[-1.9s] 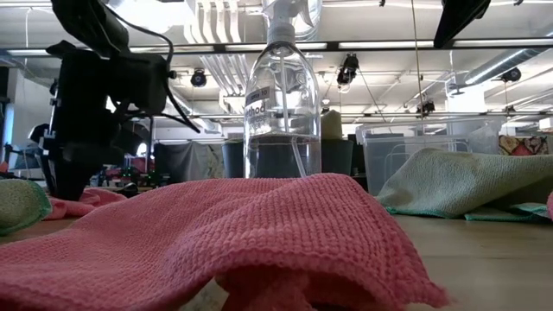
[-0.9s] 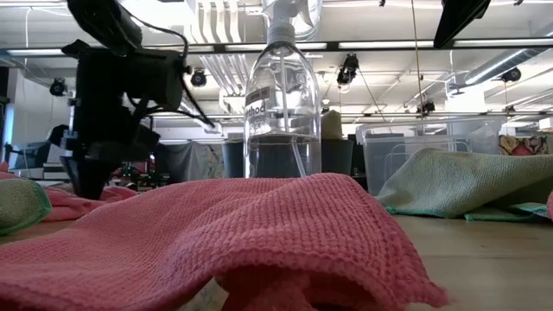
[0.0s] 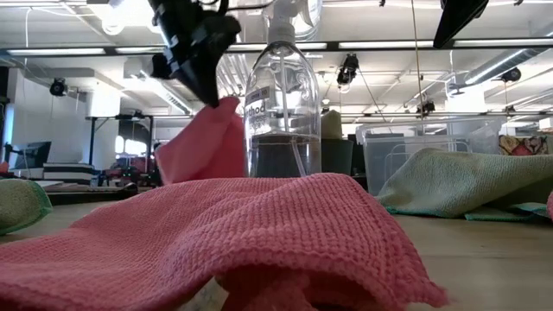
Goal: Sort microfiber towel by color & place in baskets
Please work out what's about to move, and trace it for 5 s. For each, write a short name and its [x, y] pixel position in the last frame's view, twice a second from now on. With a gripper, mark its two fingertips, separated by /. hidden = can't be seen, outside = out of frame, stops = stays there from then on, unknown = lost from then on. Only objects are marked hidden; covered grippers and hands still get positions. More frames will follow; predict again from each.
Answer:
pink microfiber towel: [207, 155] [251, 125] [294, 94] [331, 69] [344, 65] [356, 49] [354, 50] [351, 49] [352, 52] [358, 79] [358, 79]
robot's left gripper: [215, 107]/[215, 107] [247, 49]/[247, 49] [297, 27]/[297, 27] [342, 21]/[342, 21] [349, 15]/[349, 15] outside stops
robot's right gripper: [437, 47]/[437, 49] [437, 47]/[437, 49] [437, 46]/[437, 48] [447, 38]/[447, 41] [426, 19]/[430, 19] [418, 9]/[423, 9] [400, 33]/[405, 33] [372, 16]/[377, 19] outside outside outside/[380, 6]

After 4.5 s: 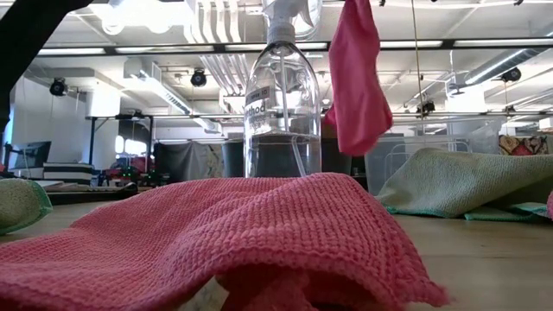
pink microfiber towel: [358, 79] [358, 79] [358, 79] [358, 77] [361, 78] [369, 82] [377, 87] [386, 88] [402, 81] [420, 68] [420, 57]
robot's right gripper: outside outside/[379, 5] outside/[380, 11] [364, 12]/[372, 22] [353, 3]/[361, 14] [356, 7]/[358, 11] [361, 5]/[361, 5] [370, 7]/[370, 7] [405, 9]/[405, 9] [425, 2]/[425, 2] outside

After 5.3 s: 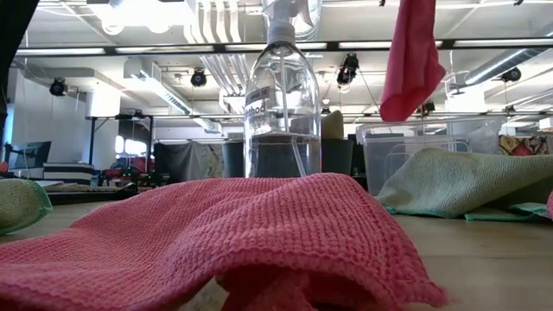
pink microfiber towel: [412, 57] [421, 69] [430, 81] hidden hidden hidden hidden hidden hidden hidden hidden
robot's left gripper: outside outside outside outside outside [248, 1]/outside outside outside [168, 14]/[169, 6] [167, 9]/[167, 1] [167, 9]/[167, 1]
robot's right gripper: outside [429, 7]/[429, 7] [425, 9]/[430, 9] [422, 10]/[431, 9] [443, 21]/[447, 27] [495, 38]/[496, 43] [496, 52]/[495, 57] [502, 61]/[500, 66] [513, 64]/[510, 68] [527, 125]/[523, 125] [527, 146]/[525, 149]

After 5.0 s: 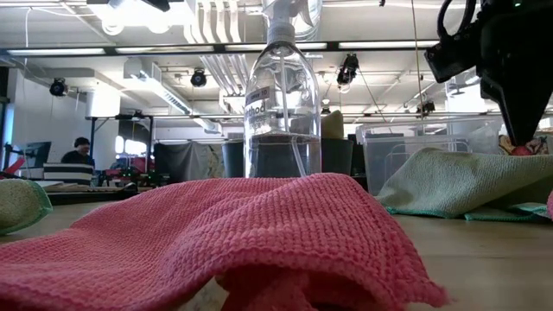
green microfiber towel: [472, 185] [471, 188] [470, 190] [471, 191] [470, 191] [464, 178] [378, 125] [337, 89] [305, 58] [295, 60] [286, 65]
robot's left gripper: [167, 9]/[167, 1] [167, 8]/[167, 0] [166, 7]/outside [168, 5]/outside [168, 5]/outside [168, 5]/outside [168, 5]/outside [168, 7]/outside [167, 10]/[167, 3] [165, 16]/[165, 10] [161, 19]/[162, 13]
robot's right gripper: [527, 146]/[525, 149] [534, 165]/[530, 167] [548, 196]/[542, 195] [539, 202]/[534, 199] [536, 207]/[536, 206] [485, 177]/[485, 177] [348, 63]/[348, 63] outside outside outside outside

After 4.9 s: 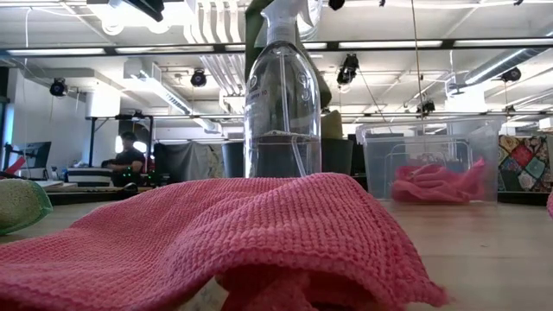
green microfiber towel: [283, 66] [294, 64] [302, 63] [302, 67] [303, 76] [308, 94] [306, 108] [298, 131] stops
robot's right gripper: outside outside outside outside [298, 15]/[307, 20] [299, 34]/[306, 41] [287, 52]/[295, 59] [282, 82]/[291, 86] [296, 21]/[303, 30] [343, 2]/[351, 15] outside

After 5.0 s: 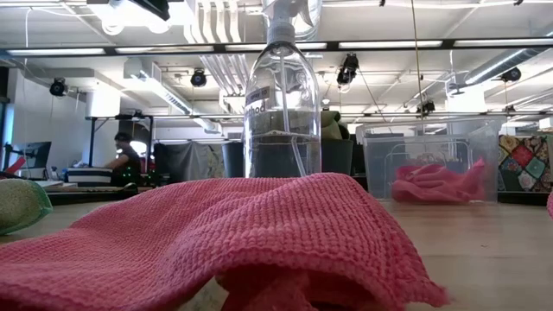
pink microfiber towel: [551, 206] [551, 206] [551, 206] [551, 206] [551, 206] [551, 206] hidden [551, 190] [514, 167] [451, 128] [388, 89]
robot's left gripper: [168, 17]/[167, 12] [173, 11]/[171, 4] outside outside outside outside outside outside outside outside outside
robot's right gripper: outside outside outside outside outside outside outside outside outside [399, 19]/[399, 19] [388, 11]/[388, 11]

